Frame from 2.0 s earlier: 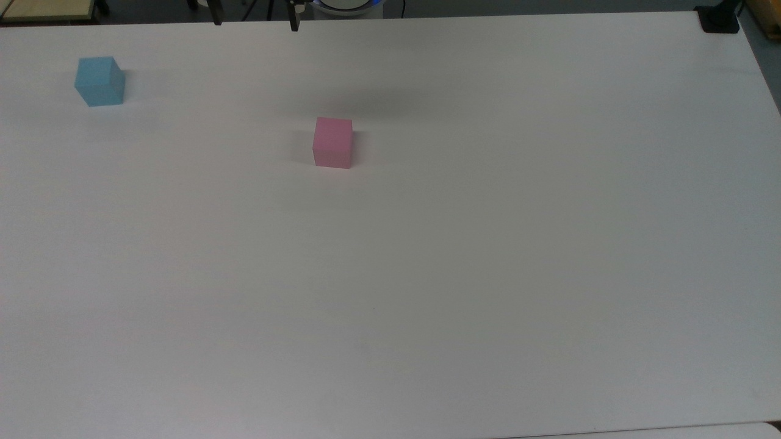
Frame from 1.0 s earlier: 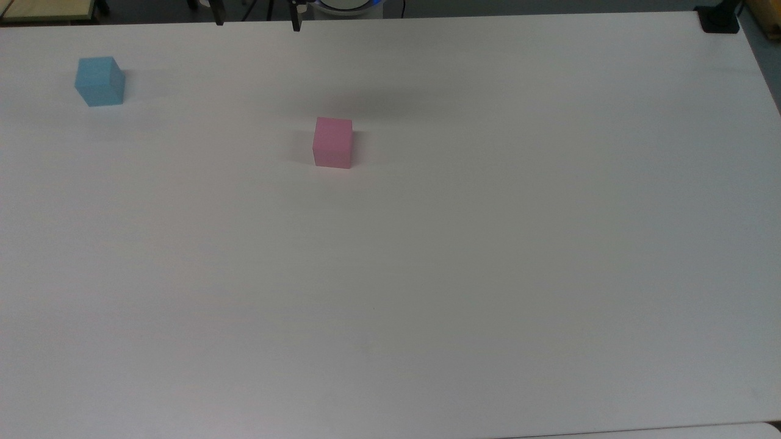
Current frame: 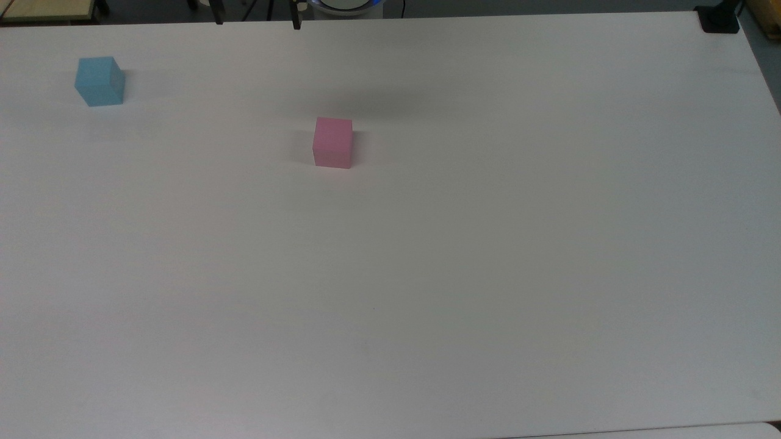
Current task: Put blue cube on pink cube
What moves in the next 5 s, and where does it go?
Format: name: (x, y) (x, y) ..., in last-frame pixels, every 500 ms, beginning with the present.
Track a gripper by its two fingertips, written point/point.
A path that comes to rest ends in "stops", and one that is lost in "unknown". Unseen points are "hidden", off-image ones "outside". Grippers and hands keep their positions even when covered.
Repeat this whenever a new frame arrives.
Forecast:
gripper: (226, 22)/(300, 29) (226, 23)/(300, 28) (226, 23)/(301, 28) (228, 21)/(302, 25) (198, 5)/(269, 14) outside (60, 34)/(118, 41) (53, 35)/(109, 44) (67, 65)/(119, 74) (66, 73)/(118, 83) (80, 87)/(111, 94)

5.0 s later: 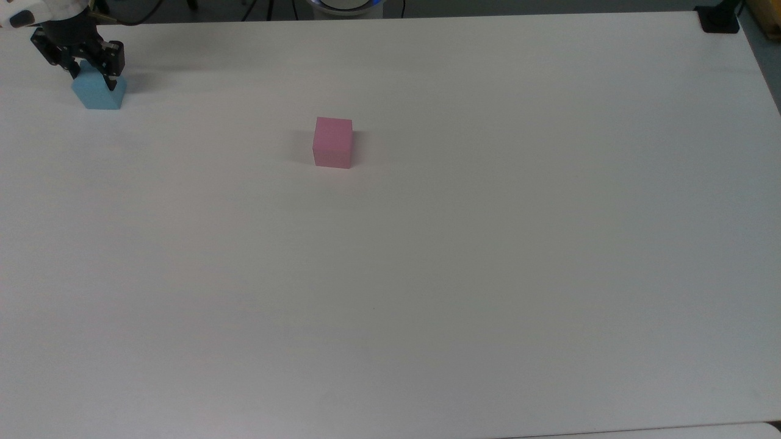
blue cube: (99, 84) (108, 73) (140, 46) (199, 13) (237, 3) (276, 47) (310, 85) (317, 108) (323, 119) (329, 121) (329, 122)
gripper: (80, 87)/(111, 93) (89, 76)/(118, 79) (115, 45)/(147, 48) (178, 12)/(213, 15) outside (262, 49)/(300, 52) (296, 94)/(330, 96) (306, 121)/(339, 125) (310, 130)/(342, 133) (320, 131)/(353, 135) (297, 125)/(352, 135)

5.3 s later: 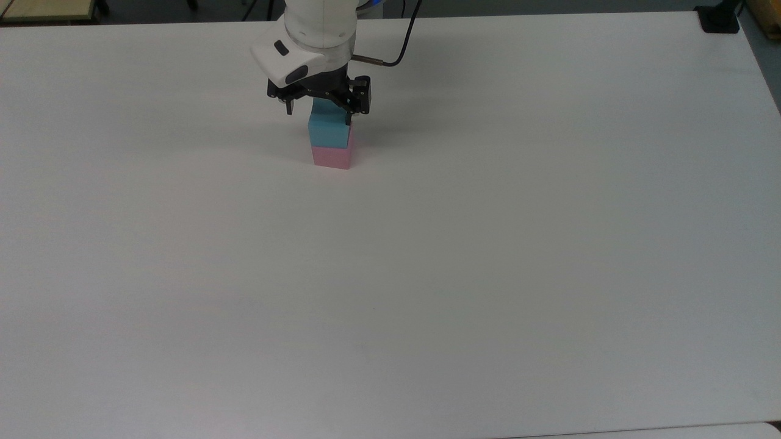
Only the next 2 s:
gripper: (296, 124)/(352, 136) (263, 76)/(323, 95) outside/(294, 16) outside outside

